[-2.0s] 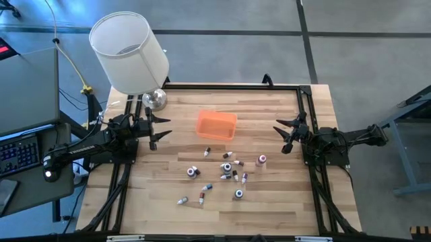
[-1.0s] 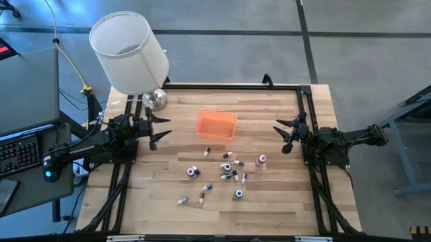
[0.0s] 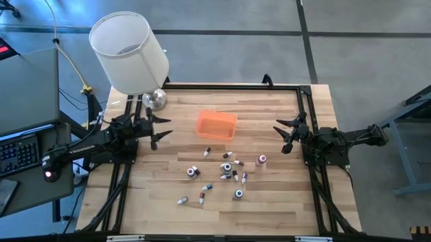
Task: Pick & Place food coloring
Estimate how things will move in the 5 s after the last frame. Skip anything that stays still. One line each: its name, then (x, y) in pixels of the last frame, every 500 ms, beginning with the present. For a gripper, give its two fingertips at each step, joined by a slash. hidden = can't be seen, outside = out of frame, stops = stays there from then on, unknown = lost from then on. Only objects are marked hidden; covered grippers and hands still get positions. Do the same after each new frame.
large pink food coloring bottle: (261, 161) (261, 161) (261, 161) (261, 161) (261, 161) (260, 161) (256, 151) (252, 139) (235, 119) hidden hidden
robot's left gripper: (171, 121)/(173, 131) (171, 122)/(173, 131) (172, 126)/(173, 135) (170, 116)/(172, 123) (168, 117)/(167, 125) (165, 116)/(164, 124) (165, 115)/(164, 124) (163, 112)/(162, 121) stops
robot's right gripper: (274, 126)/(276, 121) (274, 126)/(276, 122) (290, 106)/(294, 104) (280, 115)/(283, 111) (267, 145)/(266, 139) (259, 159)/(258, 153) (257, 160)/(257, 156) (253, 144)/(254, 139) (227, 111)/(230, 107) (225, 112)/(228, 109) (227, 111)/(231, 107)

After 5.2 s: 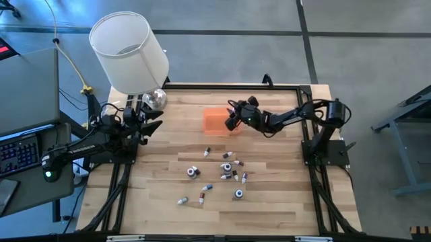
large black food coloring bottle: (227, 169) (227, 169) (227, 169) (227, 168) (227, 167) (230, 137) (234, 123) hidden (236, 119) stops
robot's left gripper: (163, 112)/(162, 121) (163, 112)/(162, 121) (163, 112)/(162, 121) (163, 112)/(162, 121) (163, 112)/(162, 121) (163, 112)/(162, 121) (163, 112)/(162, 121) (163, 112)/(162, 121) (163, 112)/(162, 121) (160, 117)/(157, 127) (177, 141)/(173, 149)
robot's right gripper: (227, 109)/(233, 104) (226, 136)/(226, 127) (222, 173)/(220, 165) (222, 169)/(221, 162) (221, 167)/(221, 163) (224, 128)/(226, 124) (230, 116)/(233, 113) (231, 114)/(235, 111) (229, 113)/(233, 109) (232, 130)/(234, 123) (233, 141)/(235, 134)

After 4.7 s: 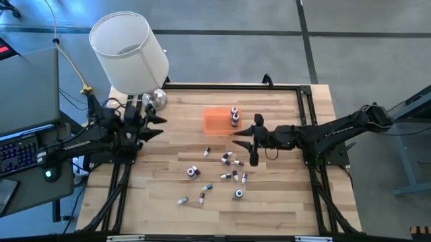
large purple food coloring bottle: (191, 173) (191, 173) (191, 173) (192, 173) (191, 173) (191, 171) (195, 166) (206, 148) hidden hidden hidden
robot's left gripper: (168, 122)/(164, 132) (186, 148)/(183, 155) (194, 165)/(192, 173) (194, 168)/(194, 175) (194, 168)/(194, 175) (193, 168)/(193, 174) (197, 163)/(197, 168) (213, 134)/(215, 139) (234, 115)/(236, 120) (239, 118)/(241, 122) (236, 120)/(239, 125)
robot's right gripper: (233, 141)/(234, 134) (233, 141)/(235, 134) (233, 143)/(234, 136) (233, 143)/(234, 136) (233, 143)/(234, 136) (233, 143)/(234, 136) (233, 143)/(234, 136) (246, 138)/(248, 132) (265, 127)/(268, 122) stops

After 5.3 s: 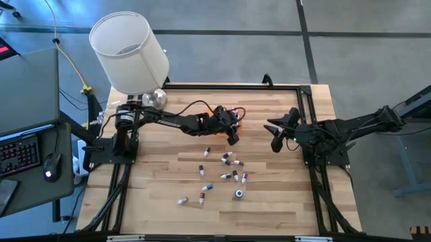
large blue food coloring bottle: (238, 194) (238, 194) (238, 194) (238, 194) (238, 195) (239, 193) (237, 181) (225, 138) (224, 123) (225, 115) (223, 111)
robot's left gripper: (237, 121)/(240, 126) (240, 119)/(242, 125) (218, 116)/(219, 123) (188, 144)/(189, 151) (190, 151)/(190, 159) (191, 151)/(191, 159) (191, 151)/(192, 159) (192, 146)/(192, 154) stops
robot's right gripper: (264, 125)/(267, 121) (264, 126)/(267, 121) (255, 136)/(257, 131) (238, 182)/(235, 176) (237, 200)/(234, 193) (237, 198)/(234, 192) (237, 194)/(235, 189) (221, 143)/(224, 137) (220, 114)/(223, 110) stops

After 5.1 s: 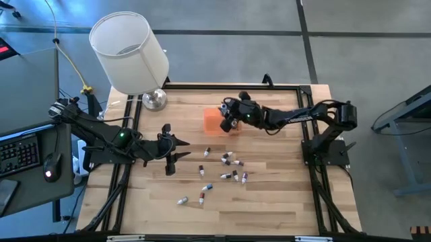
robot's left gripper: (190, 144)/(191, 152) (189, 145)/(190, 153) (188, 140)/(190, 148) (188, 140)/(190, 148) (188, 140)/(190, 148) (188, 141)/(189, 148) (187, 141)/(188, 148) (189, 150)/(192, 157) (203, 144)/(206, 149) (206, 146)/(209, 151) (207, 148)/(210, 153)
robot's right gripper: (219, 108)/(221, 104) (217, 103)/(216, 99) (217, 104)/(216, 100) (221, 108)/(220, 105) (220, 111)/(219, 107) (219, 108)/(219, 102) (226, 105)/(225, 100) (236, 166)/(234, 160) (243, 165)/(243, 158) (242, 162)/(243, 155) (240, 158)/(241, 152)

